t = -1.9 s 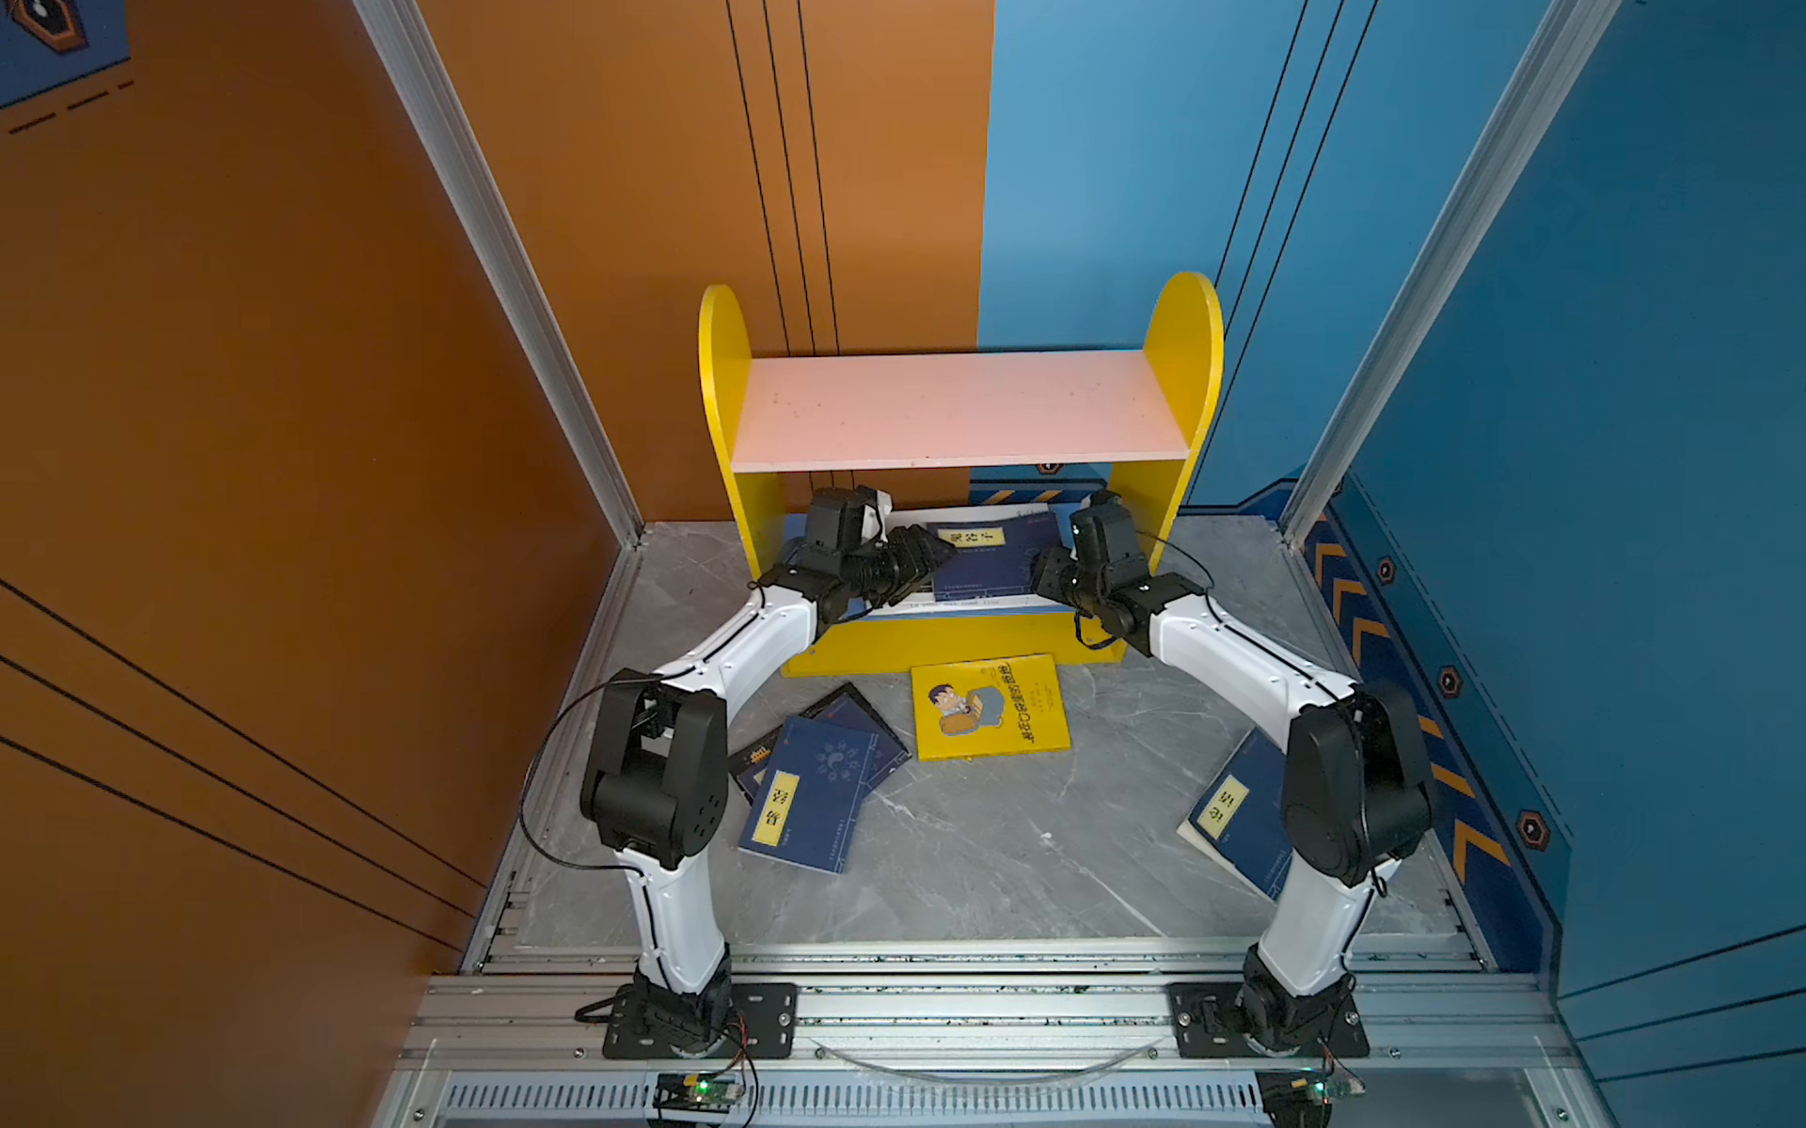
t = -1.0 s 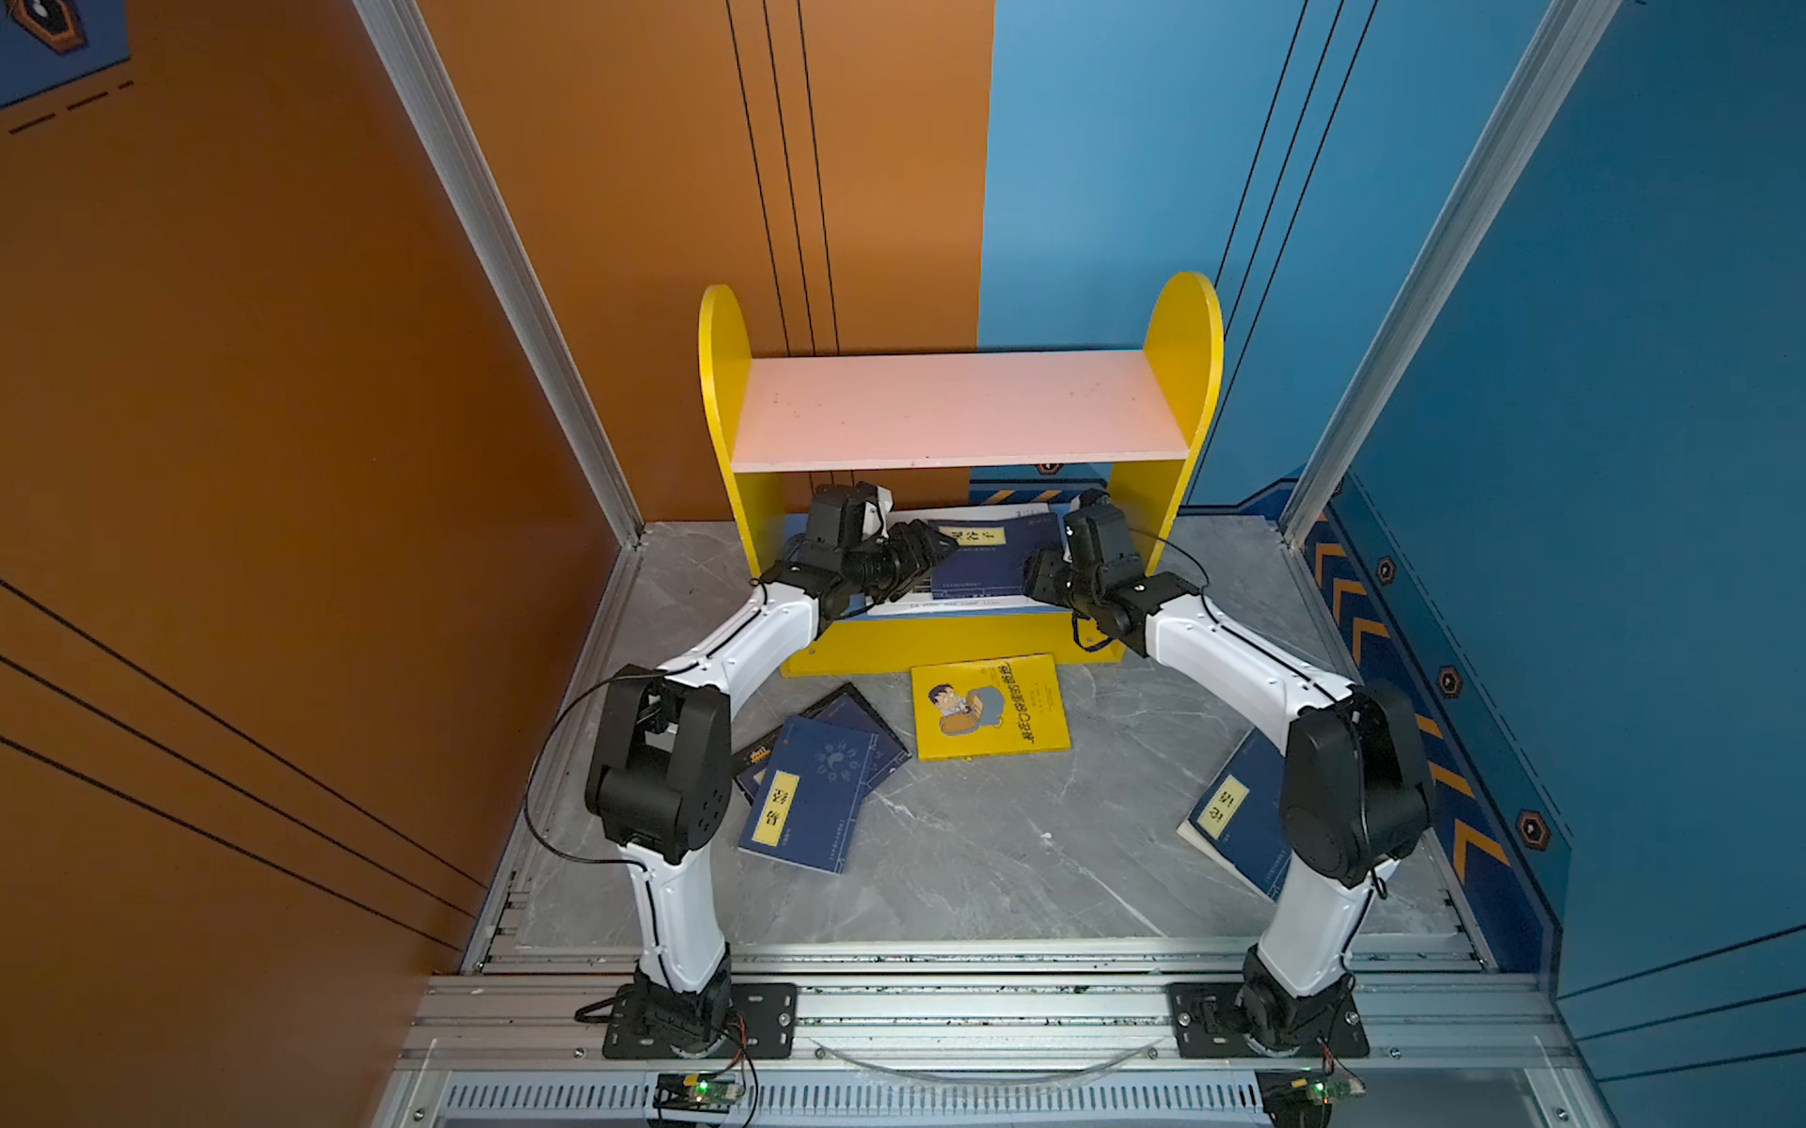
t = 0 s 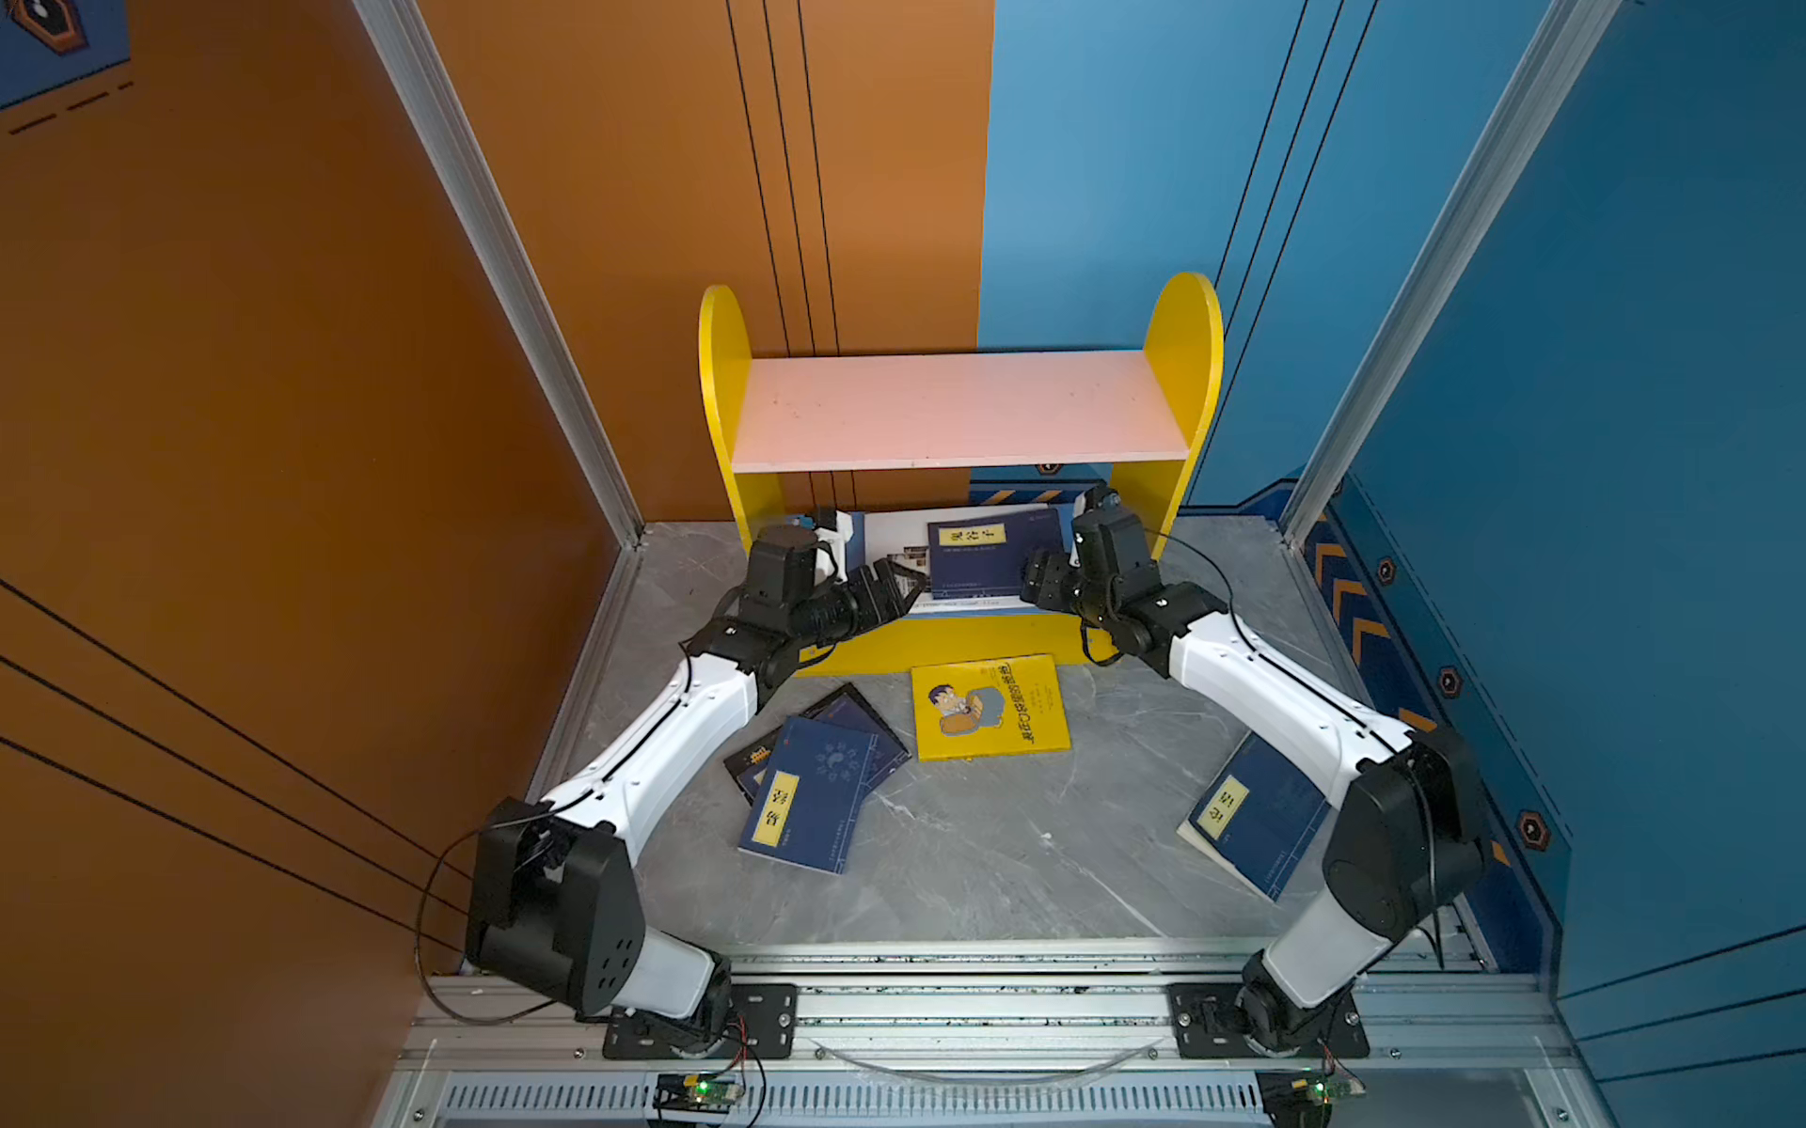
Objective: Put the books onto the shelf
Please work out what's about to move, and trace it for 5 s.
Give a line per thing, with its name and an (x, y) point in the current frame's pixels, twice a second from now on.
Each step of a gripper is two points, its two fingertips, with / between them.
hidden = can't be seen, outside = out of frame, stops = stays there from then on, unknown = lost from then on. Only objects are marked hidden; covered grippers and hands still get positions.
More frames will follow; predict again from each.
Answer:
blue book with yellow label: (810, 792) (810, 792) (810, 792) (817, 796) (840, 804) (853, 803) (896, 736) (949, 648) (968, 603) (985, 566) (995, 552)
robot's left gripper: (886, 599)/(924, 580) (786, 714)/(833, 693) (758, 757)/(806, 730) (774, 765)/(819, 738) (820, 763)/(865, 741) (828, 752)/(872, 729) (797, 715)/(840, 688) (818, 662)/(849, 634) (902, 647)/(925, 624) (946, 612)/(955, 598) (952, 595)/(956, 587)
robot's right gripper: (1023, 566)/(1075, 576) (981, 668)/(1033, 680) (913, 717)/(957, 734) (878, 747)/(918, 764) (873, 756)/(908, 772) (890, 763)/(897, 767) (919, 715)/(923, 717) (1018, 608)/(1020, 612) (1039, 567)/(1040, 571) (1046, 549)/(1046, 554) (1051, 542)/(1052, 546)

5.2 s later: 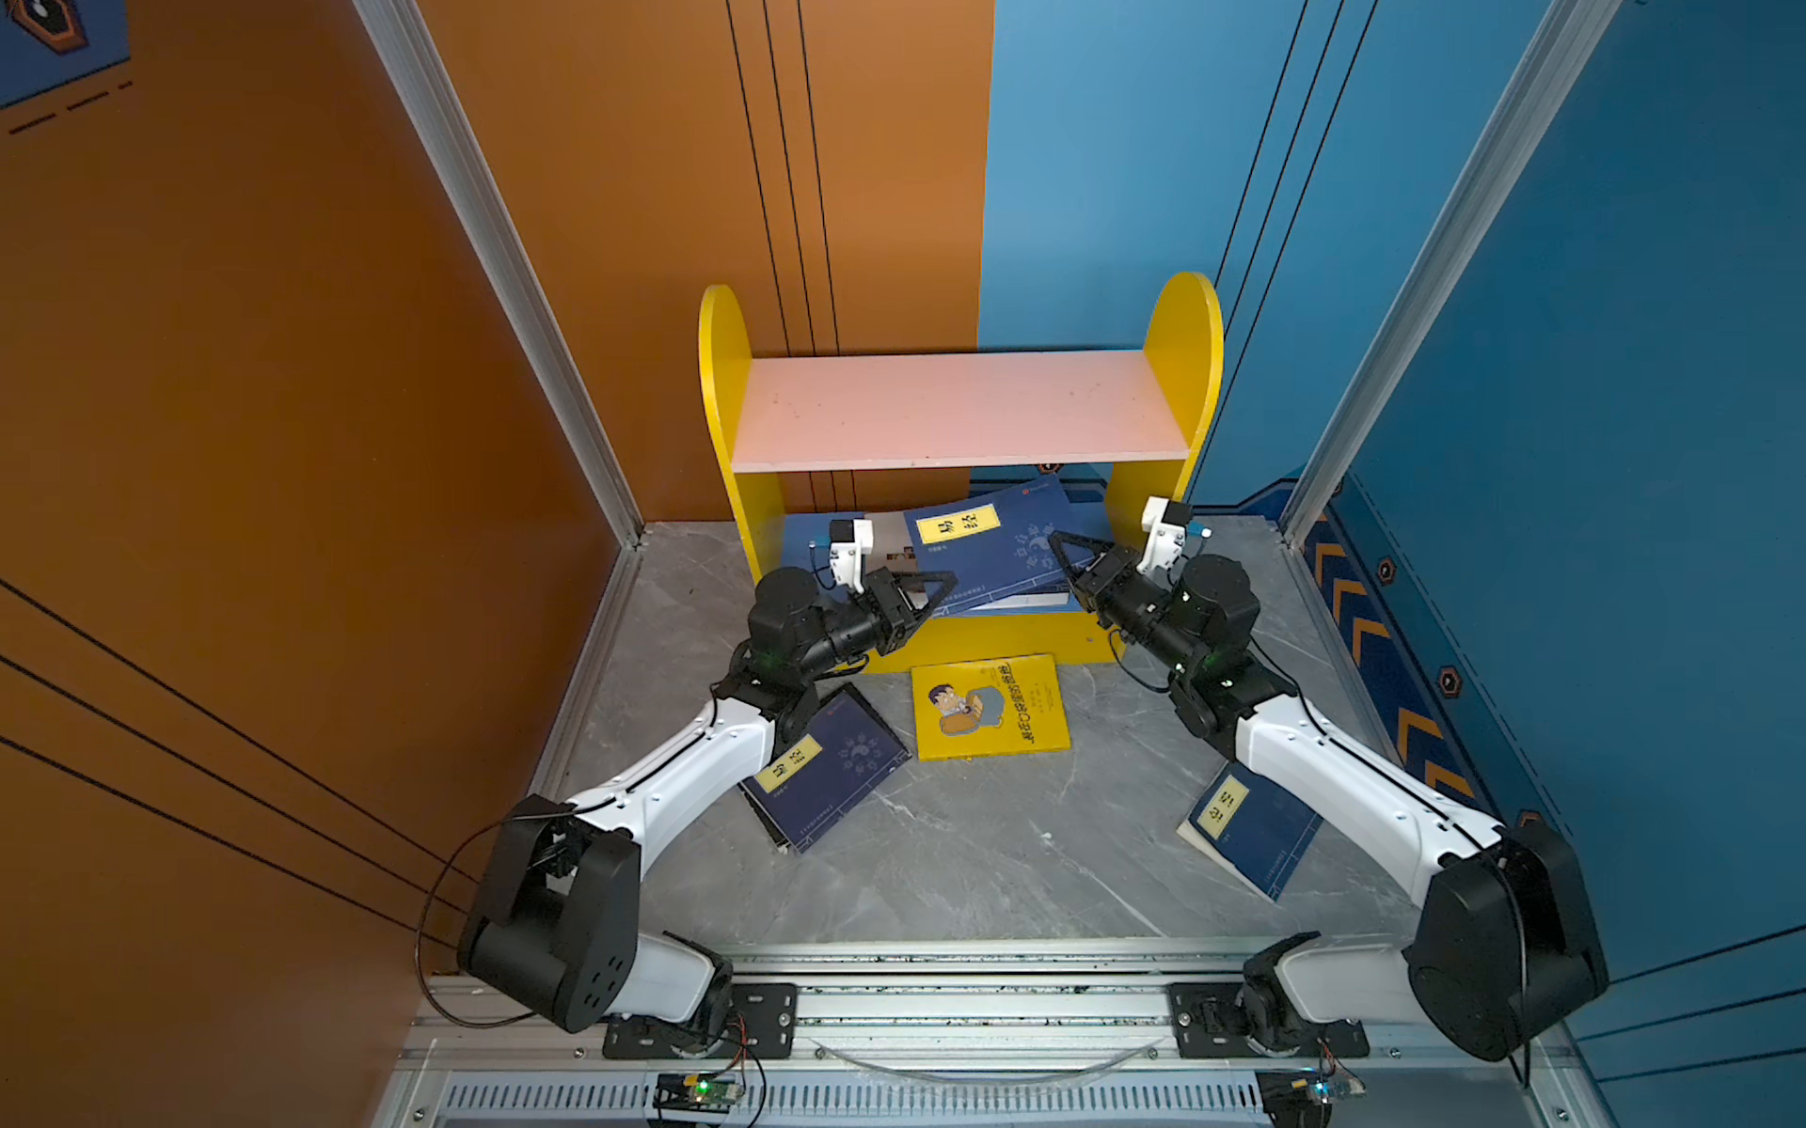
robot's left gripper: (951, 581)/(952, 579) (939, 552)/(940, 549) (948, 559)/(951, 557) (952, 557)/(954, 554) (953, 558)/(955, 555) (954, 557)/(957, 554) (947, 561)/(957, 548) (932, 566)/(946, 548) (906, 572)/(929, 551) (847, 652)/(888, 630) (763, 768)/(819, 730)
robot's right gripper: (1051, 537)/(1053, 543) (1055, 520)/(1091, 542) (1043, 540)/(1088, 558) (1043, 546)/(1088, 564) (1042, 547)/(1087, 564) (1042, 554)/(1082, 570) (1047, 555)/(1085, 570) (1047, 555)/(1085, 570) (1039, 557)/(1083, 570) (1021, 577)/(1075, 586) (922, 673)/(986, 673)

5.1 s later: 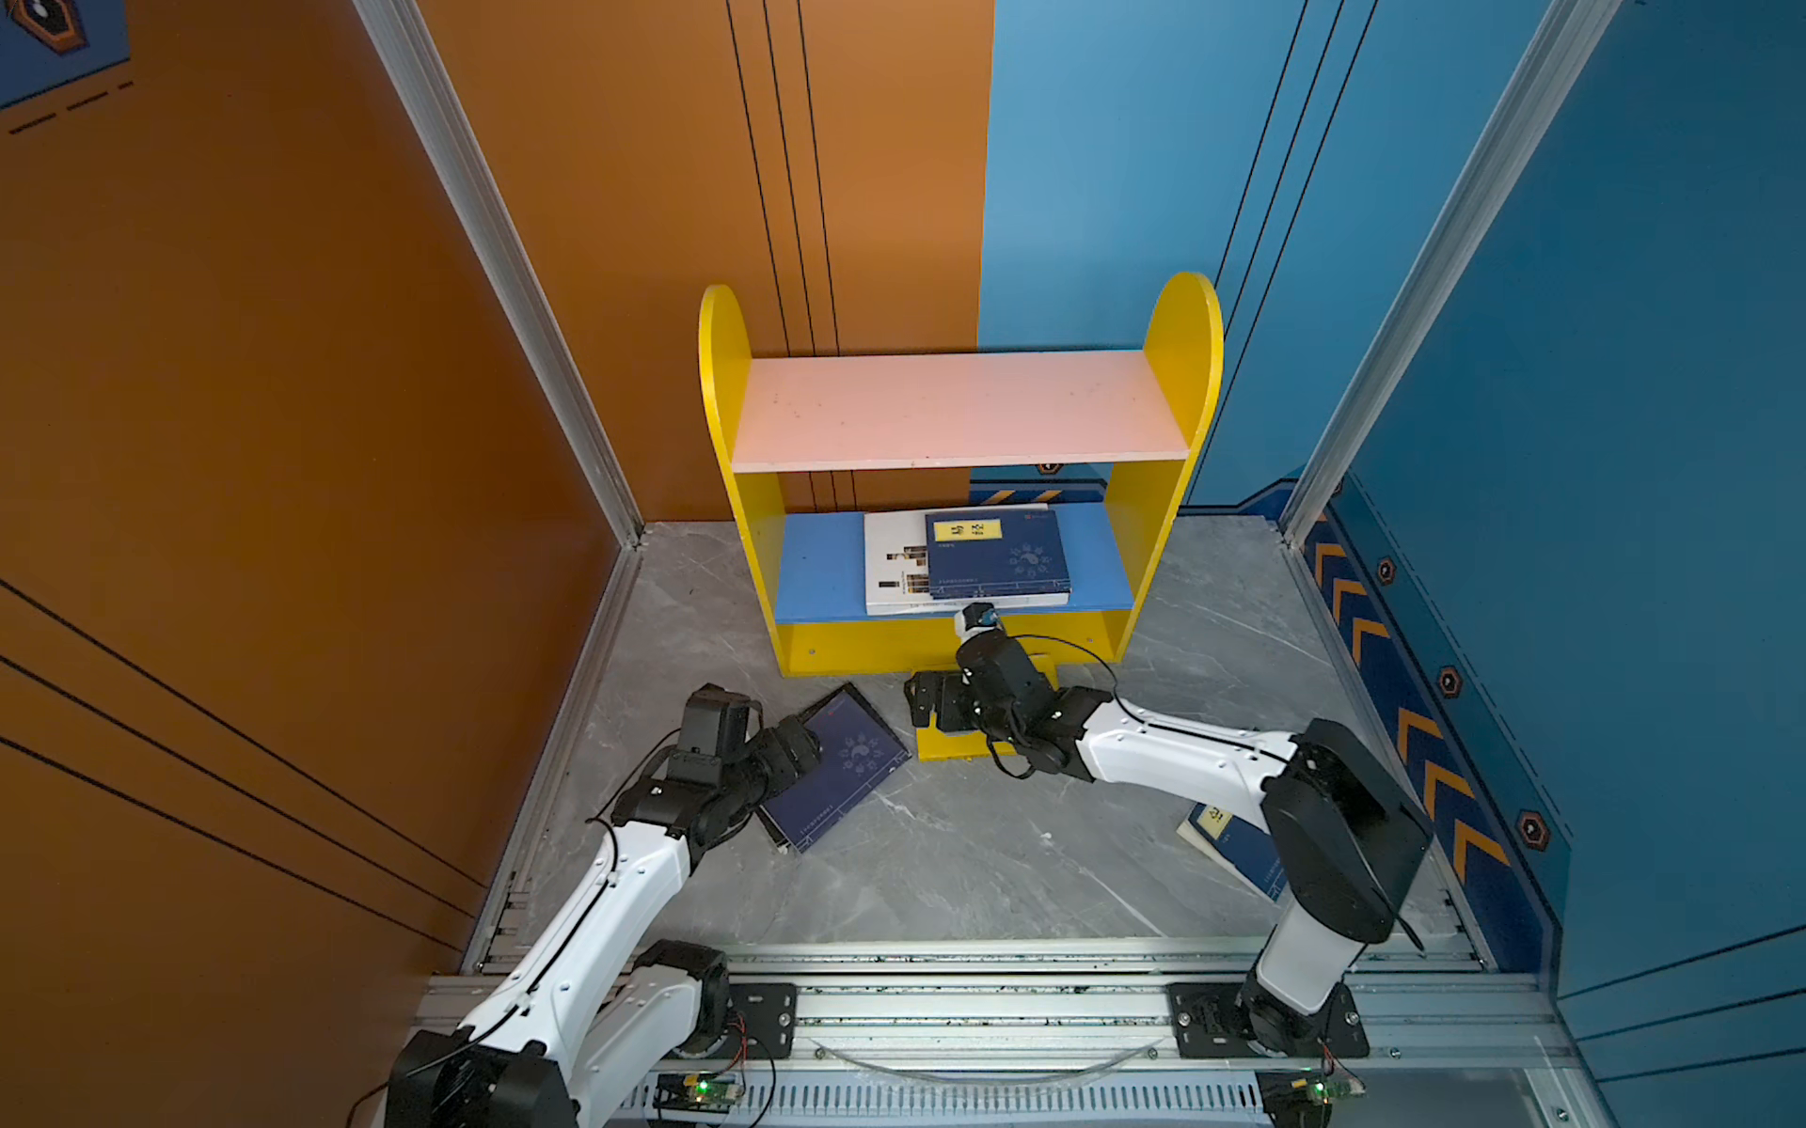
indigo book with yellow label: (821, 770) (821, 770) (830, 761) (843, 750) (854, 736) (861, 729) (897, 682) (967, 583) (992, 545) (999, 531) (1002, 525)
robot's left gripper: (761, 781)/(817, 741) (761, 802)/(816, 758) (778, 807)/(831, 763) (788, 785)/(838, 743) (805, 771)/(853, 732) (803, 772)/(851, 732) (758, 722)/(803, 679) (808, 647)/(844, 618) (897, 615)/(922, 588) (936, 582)/(945, 570) (949, 556)/(951, 553)
robot's right gripper: (907, 687)/(970, 684) (865, 702)/(918, 699) (854, 724)/(904, 722) (866, 728)/(907, 731) (886, 710)/(909, 722) (898, 708)/(902, 710) (938, 665)/(943, 666) (1018, 575)/(1020, 578) (1047, 534)/(1047, 538) (1054, 530)/(1054, 533) (1052, 517)/(1062, 541)

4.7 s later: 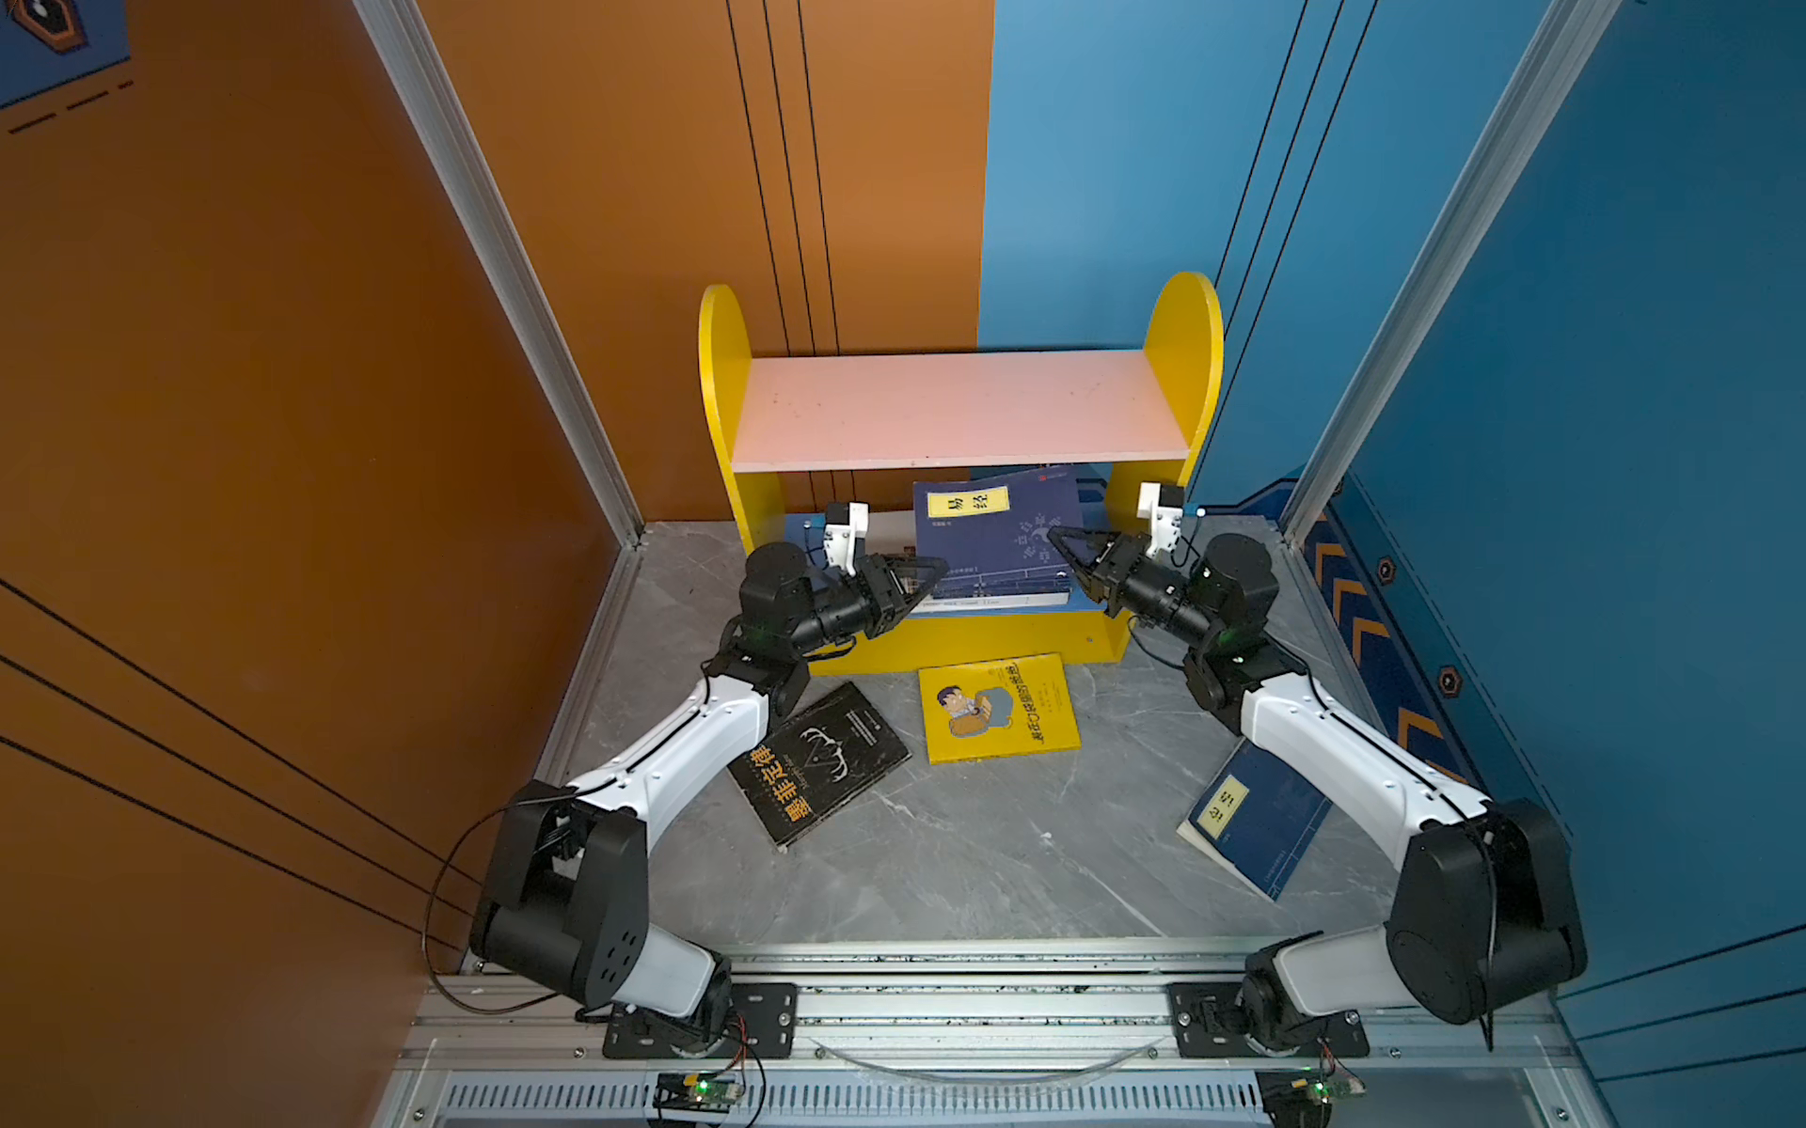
robot's left gripper: (943, 573)/(947, 567) (953, 550)/(954, 547) (956, 551)/(958, 549) (947, 562)/(950, 559) (948, 559)/(950, 557) (949, 559)/(951, 556) (950, 559)/(953, 556) (945, 561)/(953, 551) (906, 570)/(923, 548) (896, 580)/(921, 556) (909, 566)/(946, 543)
robot's right gripper: (1051, 533)/(1052, 537) (1061, 512)/(1087, 539) (1052, 542)/(1096, 562) (1052, 538)/(1094, 558) (1047, 542)/(1087, 562) (1042, 541)/(1081, 561) (1039, 544)/(1077, 563) (1042, 545)/(1080, 562) (1033, 550)/(1073, 564) (1023, 530)/(1070, 542) (1030, 535)/(1077, 548)

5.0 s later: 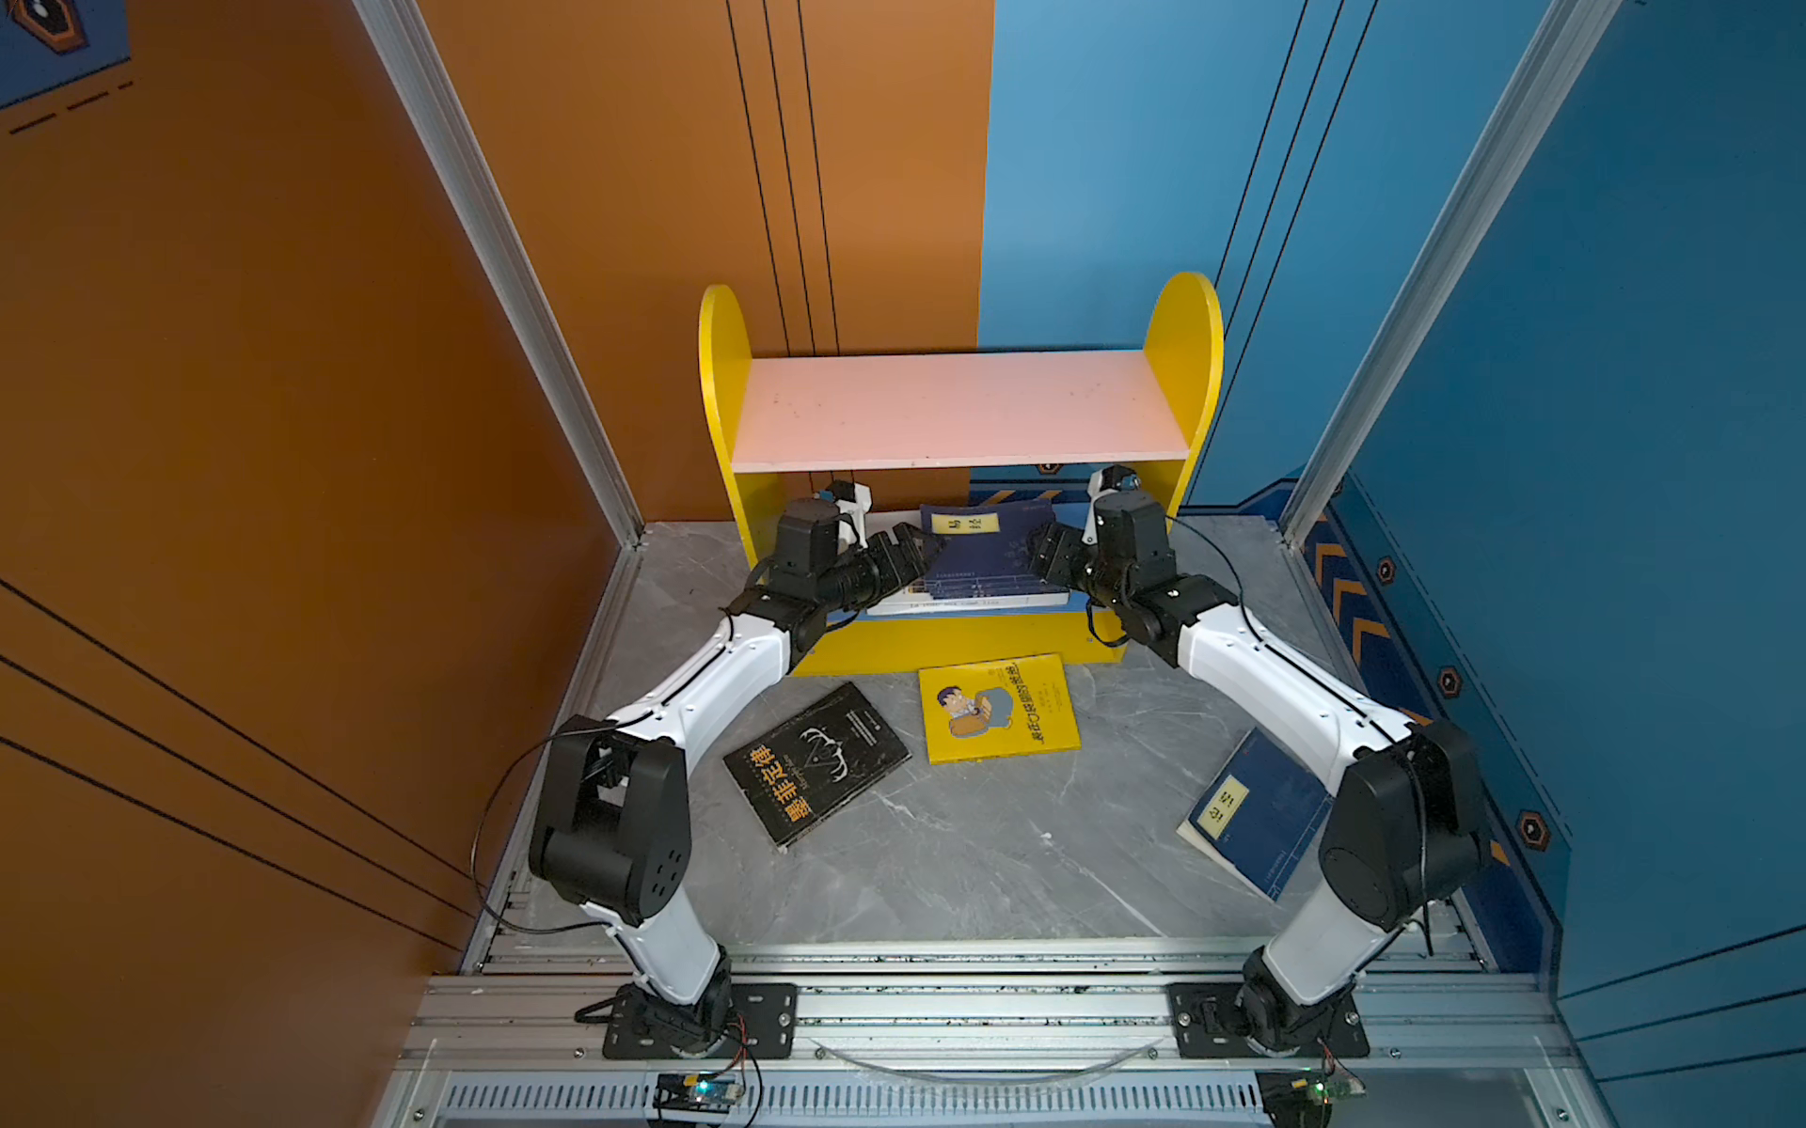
robot's left gripper: (909, 566)/(946, 543) (922, 571)/(961, 550) (927, 574)/(968, 557) (929, 574)/(972, 558) (930, 573)/(975, 558) (930, 581)/(978, 568) (930, 581)/(979, 569) (932, 580)/(981, 568) (910, 583)/(968, 571) (907, 623)/(965, 619) (959, 689)/(1020, 700)
robot's right gripper: (1030, 535)/(1077, 548) (1032, 544)/(1075, 557) (1035, 547)/(1071, 559) (1037, 549)/(1065, 558) (1038, 549)/(1065, 558) (1037, 548)/(1069, 559) (1036, 547)/(1074, 560) (1035, 551)/(1072, 564) (1043, 561)/(1092, 578) (1048, 610)/(1102, 626) (1126, 646)/(1191, 681)

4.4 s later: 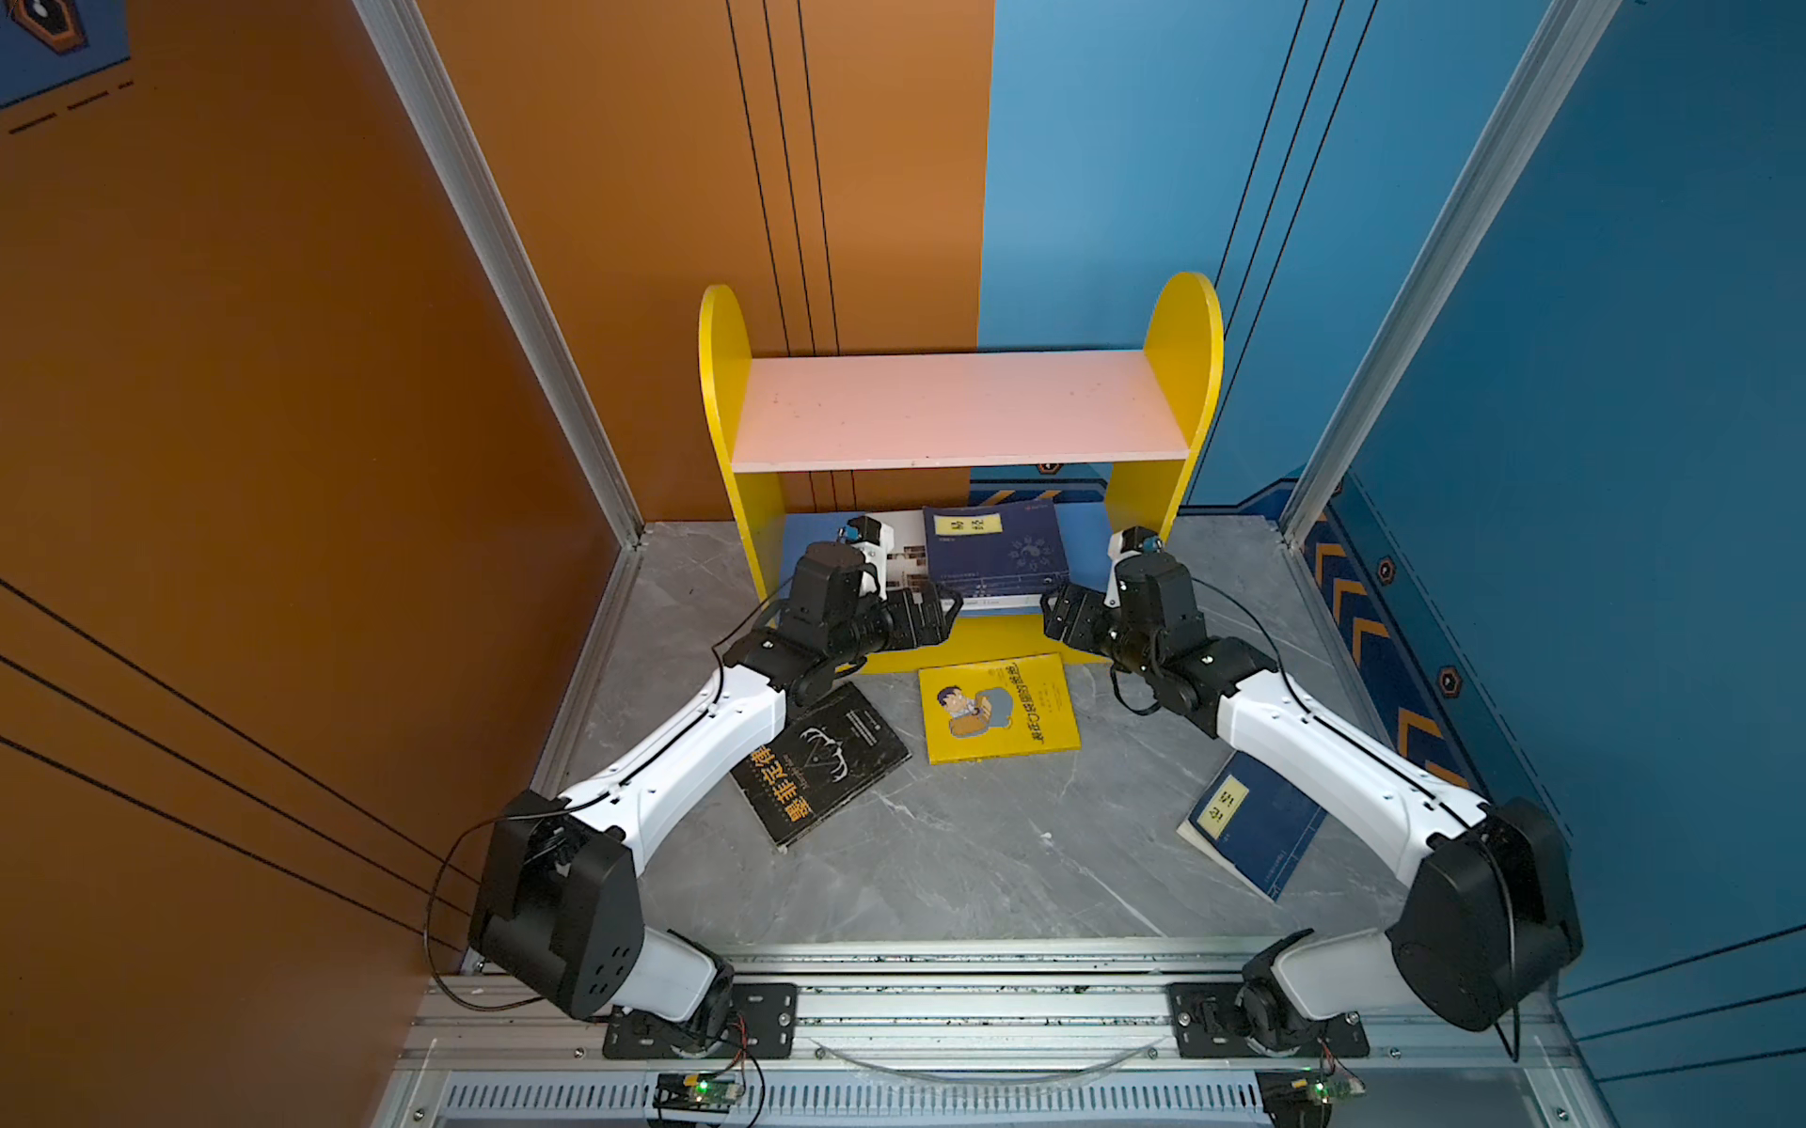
blue book with yellow label: (1259, 812) (1259, 812) (1259, 812) (1259, 812) (1155, 775) (1133, 767) (1133, 767) (1125, 773) (1088, 787) (1030, 801) (1015, 806)
yellow cartoon book: (999, 708) (999, 708) (999, 708) (999, 708) (999, 708) (999, 708) (999, 708) (994, 708) (976, 708) (948, 708) (948, 708)
black book with orange lettering: (818, 761) (818, 761) (818, 761) (818, 761) (818, 761) (818, 761) (818, 761) (818, 761) (807, 762) (779, 764) (779, 764)
robot's left gripper: (904, 607)/(961, 601) (945, 679)/(1005, 687) (1005, 704)/(1067, 726) (1015, 698)/(1075, 721) (1010, 696)/(1071, 717) (1017, 712)/(1076, 734) (1047, 784)/(1100, 815) (1053, 810)/(1104, 837) (999, 784)/(1053, 796) (931, 780)/(987, 775) (933, 817)/(989, 808)
robot's right gripper: (1044, 598)/(1097, 613) (1102, 641)/(1165, 670) (1276, 724)/(1332, 786) (1277, 770)/(1325, 835) (1167, 733)/(1210, 792) (1187, 664)/(1237, 718) (1138, 679)/(1190, 719) (1119, 683)/(1170, 719) (1072, 730)/(1128, 760) (1052, 755)/(1111, 785) (1046, 766)/(1105, 789)

